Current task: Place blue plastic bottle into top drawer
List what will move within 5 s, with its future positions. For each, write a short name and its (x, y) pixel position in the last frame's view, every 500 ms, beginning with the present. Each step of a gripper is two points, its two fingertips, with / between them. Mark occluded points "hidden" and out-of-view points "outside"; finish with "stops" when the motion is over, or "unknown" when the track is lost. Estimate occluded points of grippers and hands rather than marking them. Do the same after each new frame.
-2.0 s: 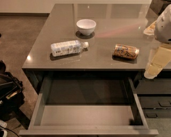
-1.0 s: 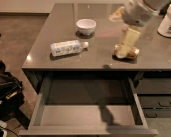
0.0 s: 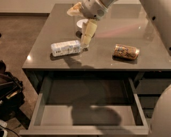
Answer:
robot gripper: (68, 13)/(84, 47) (68, 16)/(82, 47) (63, 20)/(77, 45) (62, 24)/(74, 47) (67, 27)/(76, 51) (68, 32)/(76, 56) (68, 35)/(75, 58) (67, 39)/(72, 56) (66, 43)/(69, 53) (66, 43)/(69, 53) (67, 42)/(69, 53)

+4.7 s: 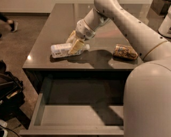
clear plastic bottle with blue-white label: (69, 50) (70, 48) (49, 48) (29, 56) (31, 64) (34, 64) (45, 73) (57, 84) (62, 92) (66, 101) (68, 105)
robot gripper: (66, 43)/(69, 54) (67, 41)/(68, 53) (49, 39)/(46, 56) (27, 43)/(20, 67) (28, 50)/(20, 75) (32, 52)/(24, 76) (45, 62)/(37, 83) (59, 75)/(52, 93) (63, 84)/(56, 101) (66, 93)/(60, 108) (68, 98)/(62, 112)

